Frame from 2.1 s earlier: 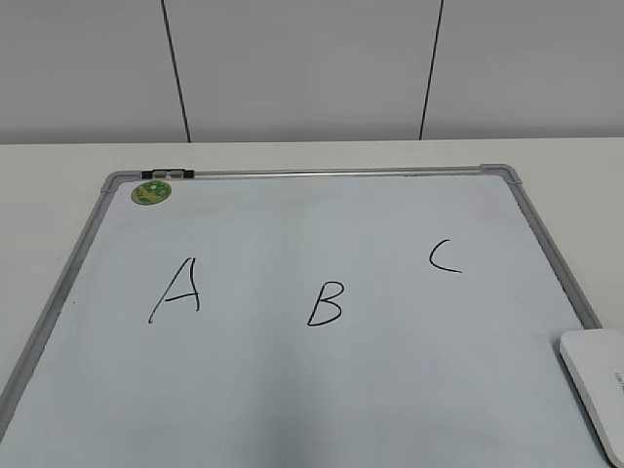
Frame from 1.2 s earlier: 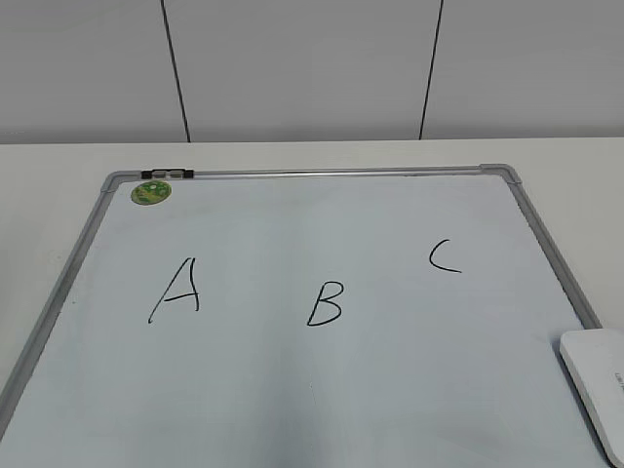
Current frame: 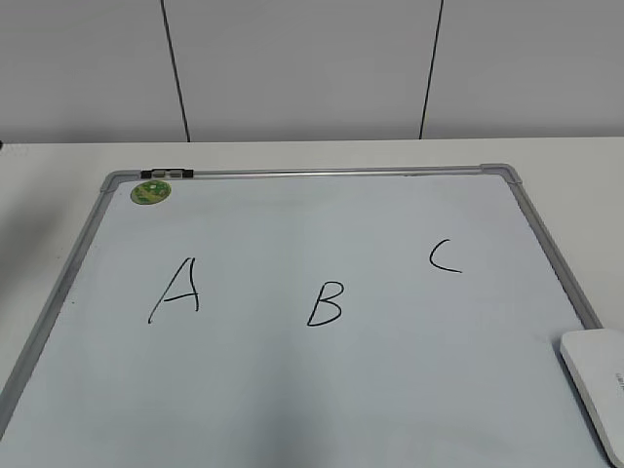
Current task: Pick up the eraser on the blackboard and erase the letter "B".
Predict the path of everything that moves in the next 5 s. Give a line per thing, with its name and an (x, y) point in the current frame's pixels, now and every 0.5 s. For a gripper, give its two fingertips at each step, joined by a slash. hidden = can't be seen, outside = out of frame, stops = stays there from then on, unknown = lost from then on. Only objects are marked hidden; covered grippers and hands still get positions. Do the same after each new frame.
left gripper: outside (0, 225)/(16, 224) (19, 265)/(44, 263) (33, 275)/(52, 274) (47, 285)/(60, 284) (53, 289)/(63, 289) stops
right gripper: outside outside outside outside outside outside outside outside outside (611, 409)/(622, 405) (594, 411)/(622, 408)

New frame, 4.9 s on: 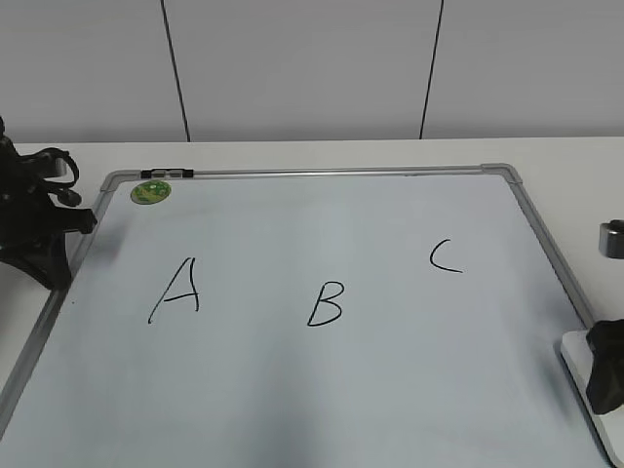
white board eraser: (615, 397) (615, 397) (615, 397) (615, 397) (615, 397) (615, 397) (611, 388) (567, 322) (461, 271) (406, 278) (375, 288)
right gripper: (596, 413)/(622, 409) (588, 405)/(622, 401) (578, 388)/(622, 384) (573, 378)/(622, 374) (576, 389)/(622, 385) (577, 408)/(622, 401) (576, 397)/(622, 389) (531, 325)/(598, 310) (426, 277)/(490, 257) (372, 284)/(431, 263) (344, 296)/(401, 273)

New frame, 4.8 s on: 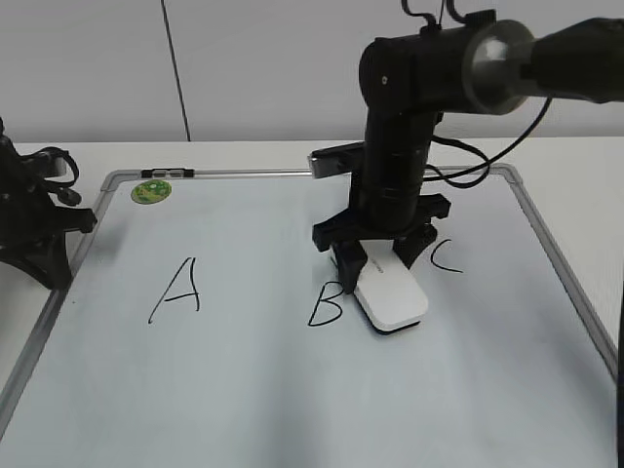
white board eraser: (379, 286) (369, 292) (365, 294) (365, 294) (365, 294) (328, 306) (318, 310) (313, 312) (324, 305) (352, 289) (350, 293)
right gripper: (348, 293)/(406, 270) (339, 301)/(395, 277) (335, 303)/(391, 279) (335, 304)/(391, 279) (335, 304)/(391, 279) (298, 317)/(353, 288) (288, 323)/(344, 291) (284, 323)/(340, 292) (293, 314)/(350, 287) (320, 298)/(376, 275) (317, 304)/(373, 276)

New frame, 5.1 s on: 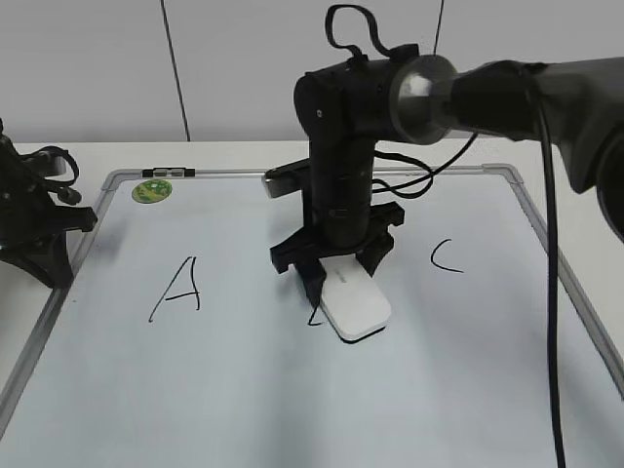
white board eraser: (347, 294) (310, 321) (310, 321) (334, 304) (381, 276) (498, 239) (556, 236) (563, 247) (564, 260) (563, 276) (558, 282)
right gripper: (315, 306)/(371, 277) (280, 333)/(335, 299) (280, 333)/(336, 299) (302, 315)/(359, 286) (351, 286)/(407, 262) (463, 246)/(529, 234) (519, 240)/(591, 233) (526, 249)/(598, 244) (528, 264)/(597, 258) (526, 281)/(594, 274) (522, 284)/(589, 279)

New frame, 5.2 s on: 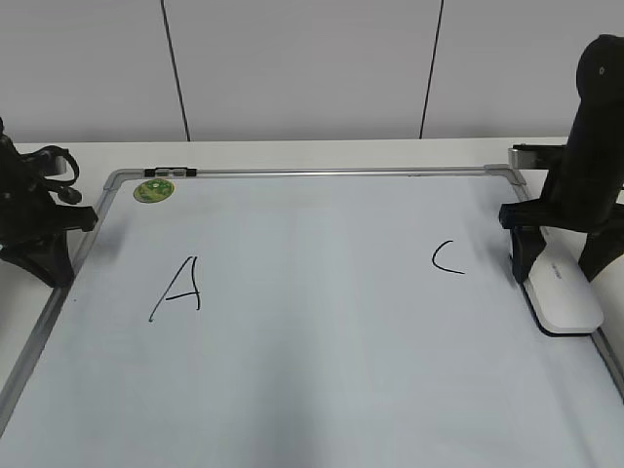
left gripper: (55, 287)/(66, 286) (30, 280)/(65, 277) (2, 220)/(42, 221) outside outside outside outside outside outside outside outside
right gripper: (520, 283)/(588, 281) (521, 252)/(587, 250) (539, 211)/(603, 210) (580, 219)/(622, 218) outside outside outside outside outside outside outside

